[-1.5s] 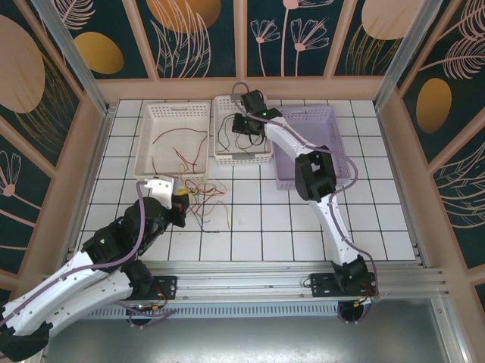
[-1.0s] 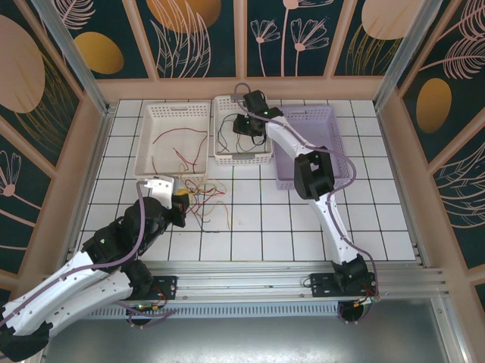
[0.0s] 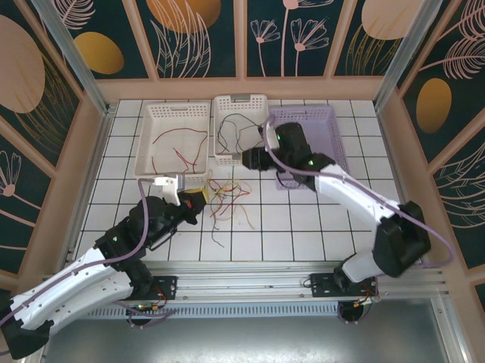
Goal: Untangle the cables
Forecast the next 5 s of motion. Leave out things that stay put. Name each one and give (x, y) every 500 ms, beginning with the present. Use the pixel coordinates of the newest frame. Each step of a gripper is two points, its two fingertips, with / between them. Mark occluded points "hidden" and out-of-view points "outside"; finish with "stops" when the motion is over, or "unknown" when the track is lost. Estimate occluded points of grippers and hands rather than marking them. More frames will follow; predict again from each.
red cable: (226, 195) (231, 194) (236, 192) (236, 192) (236, 192) (239, 192) (268, 185) (295, 176) (278, 168) (239, 150) (199, 133)
black cable: (219, 209) (225, 208) (230, 206) (230, 206) (230, 206) (229, 207) (217, 193) (202, 184) (198, 192) (202, 194) (207, 197)
yellow cable: (217, 190) (224, 189) (230, 188) (230, 188) (230, 188) (221, 188) (204, 184) (190, 180) (189, 182) (192, 187) (196, 193)
yellow cable: (236, 203) (241, 203) (246, 203) (246, 203) (246, 203) (245, 203) (224, 200) (206, 196) (209, 195) (212, 198) (215, 201)
robot's left gripper: (205, 191)/(205, 191) (217, 187)/(217, 187) (217, 187)/(217, 187) (216, 187)/(216, 187) (216, 187)/(216, 187) (210, 187)/(210, 187) (193, 188)/(193, 188) (180, 186)/(180, 186) (178, 188)/(178, 188) (183, 194)/(183, 194) (186, 199)/(186, 199)
robot's right gripper: (243, 156)/(251, 155) (255, 199)/(263, 196) (258, 205)/(265, 202) (248, 202)/(255, 200) (240, 195)/(247, 192) (249, 188)/(249, 188) (295, 183)/(295, 183) (326, 179)/(326, 179) (315, 162)/(315, 162) (274, 123)/(274, 123) (227, 106)/(227, 106)

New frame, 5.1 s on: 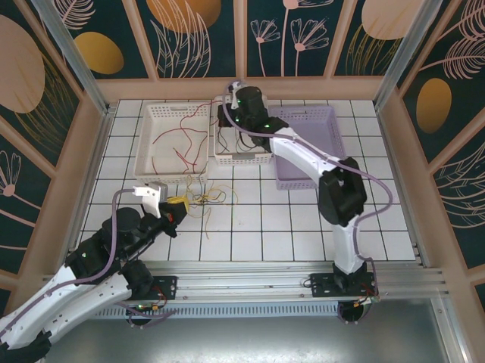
red cable: (191, 129) (181, 139) (171, 148) (174, 147) (176, 146) (179, 145) stops
black cable: (208, 197) (208, 198) (209, 199) (209, 199) (210, 199) (210, 199) (213, 198) (223, 191) (233, 190) (237, 195) (237, 195)
yellow cable: (196, 194) (197, 194) (198, 194) (198, 194) (198, 194) (199, 194) (205, 195) (217, 188) (225, 186) stops
yellow cable: (215, 202) (216, 202) (217, 203) (217, 203) (217, 203) (217, 203) (220, 204) (225, 199) (233, 197) stops
robot's left gripper: (187, 199)/(187, 199) (188, 200)/(188, 200) (189, 200)/(189, 200) (189, 201)/(189, 201) (189, 201)/(189, 201) (190, 201)/(190, 201) (193, 200)/(193, 200) (202, 188)/(202, 188) (208, 187)/(208, 187) stops
robot's right gripper: (220, 109)/(220, 109) (195, 123)/(195, 123) (188, 141)/(191, 140) (185, 142)/(197, 138) (180, 133)/(198, 127) (188, 125)/(212, 117) (235, 142)/(260, 135) (269, 190)/(287, 184) (273, 201)/(282, 196) (259, 201)/(266, 197) (243, 194)/(249, 190)

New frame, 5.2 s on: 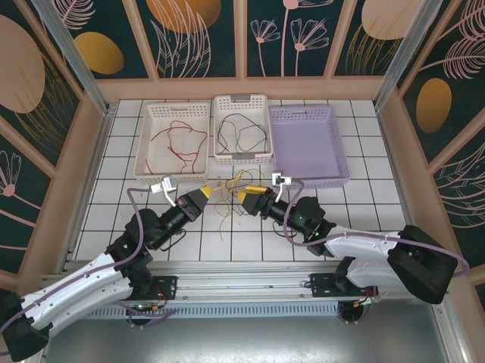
black cable: (237, 195) (237, 195) (237, 195) (238, 195) (240, 194) (246, 192) (255, 188) (269, 182) (281, 180) (294, 178) (303, 172)
yellow cable: (226, 187) (225, 187) (224, 187) (223, 187) (222, 188) (221, 190) (213, 191) (194, 188) (183, 184) (178, 183) (177, 182)
yellow cable: (234, 197) (234, 197) (234, 197) (234, 197) (236, 197) (240, 197) (232, 201) (209, 203) (203, 193) (198, 192) (196, 194)
robot's left gripper: (210, 188)/(210, 188) (210, 190)/(210, 190) (209, 189)/(209, 189) (209, 190)/(209, 190) (207, 190)/(207, 190) (202, 192)/(202, 192) (194, 190)/(194, 190) (176, 187)/(176, 187) (166, 188)/(166, 188) (161, 189)/(161, 189) (162, 189)/(162, 189)
robot's right gripper: (240, 192)/(246, 189) (233, 188)/(238, 185) (235, 186)/(238, 184) (237, 184)/(237, 184) (240, 182)/(240, 182) (268, 185)/(268, 185) (295, 182)/(295, 182) (312, 183)/(312, 183) (329, 175)/(329, 175) (351, 171)/(351, 171) (372, 161)/(372, 161)

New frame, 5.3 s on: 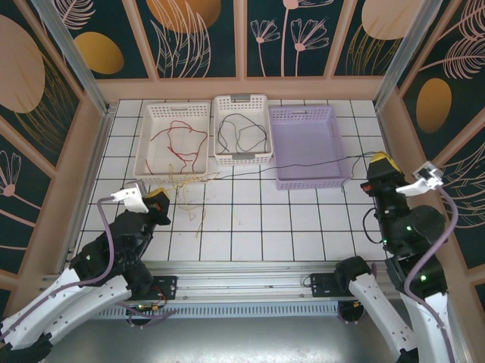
black cable: (311, 166) (307, 169) (298, 175) (268, 194) (238, 213) (236, 216) (236, 213) stops
yellow cable: (177, 182) (177, 182) (179, 183) (186, 184) (193, 185) stops
yellow cable: (196, 195) (198, 190) (199, 187) (200, 194) (201, 201) (202, 203) stops
robot's left gripper: (163, 189)/(163, 189) (165, 190)/(165, 190) (171, 189)/(171, 189) (186, 191)/(186, 191) (190, 191)/(190, 191) (191, 192)/(191, 192) (190, 193)/(190, 193) (190, 194)/(190, 194) stops
robot's right gripper: (379, 152)/(379, 152) (393, 149)/(393, 149) (336, 143)/(336, 143) (272, 173)/(272, 173) (250, 203)/(250, 203) (237, 210)/(242, 208) (233, 216)/(249, 211) (227, 209)/(250, 204) (235, 205)/(257, 204) (243, 202)/(254, 202) (249, 204)/(266, 204)

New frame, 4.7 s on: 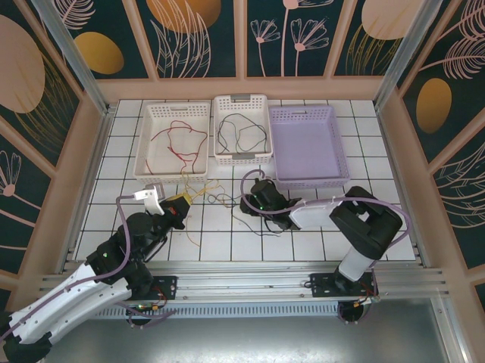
black cable: (237, 210) (237, 211) (237, 211) (245, 198) (258, 174) (276, 152) (305, 141) (318, 138) (336, 146) (364, 160) (349, 157)
yellow cable: (194, 186) (194, 186) (193, 187) (191, 188) (187, 190) (181, 190) (165, 184) (149, 180) (133, 173) (127, 166) (181, 169)
yellow cable: (205, 205) (205, 205) (205, 205) (204, 204) (203, 202) (203, 199) (203, 188) (188, 178) (203, 184) (276, 201) (327, 213)
robot's left gripper: (187, 195)/(187, 195) (187, 195)/(187, 195) (185, 195)/(185, 195) (184, 196)/(184, 196) (183, 196)/(183, 196) (175, 197)/(175, 197) (157, 189)/(157, 189) (139, 186)/(139, 186) (126, 182)/(126, 182) (125, 175)/(125, 175) (176, 174)/(176, 174)
robot's right gripper: (245, 202)/(254, 203) (249, 206)/(266, 206) (253, 207)/(261, 206) (253, 205)/(253, 205) (253, 179)/(253, 179) (318, 130)/(318, 130) (362, 115)/(362, 115) (382, 118)/(382, 118) (400, 126)/(400, 126) (415, 136)/(415, 136) (371, 136)/(371, 136)

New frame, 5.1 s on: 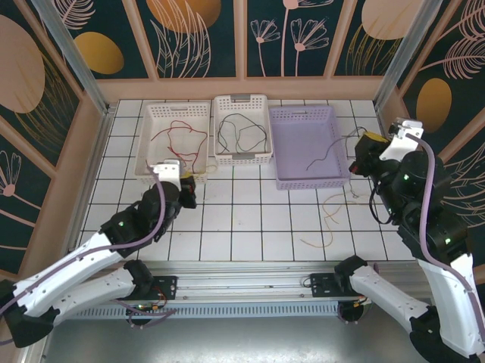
black cable: (343, 156) (334, 154) (325, 153) (323, 154) (329, 162) (326, 170) (319, 175) (318, 179) stops
yellow cable: (194, 169) (224, 159) (253, 148) (285, 136) (306, 137) (310, 150) (307, 157) stops
yellow cable: (333, 215) (325, 218) (317, 221) (312, 222) stops
robot's left gripper: (190, 175)/(190, 175) (220, 183)/(220, 183) (235, 158)/(235, 158) (277, 130)/(277, 130) (308, 132)/(308, 132) (308, 149)/(308, 149) (305, 151)/(310, 154) (299, 146)/(308, 151) (274, 152)/(283, 159) (268, 192)/(277, 194) (267, 205)/(285, 208)
robot's right gripper: (363, 134)/(363, 134) (336, 123)/(336, 123) (341, 126)/(341, 126) (360, 131)/(360, 131) (369, 141)/(369, 141) (365, 150)/(365, 150) (356, 158)/(356, 158) (354, 167)/(354, 167) stops

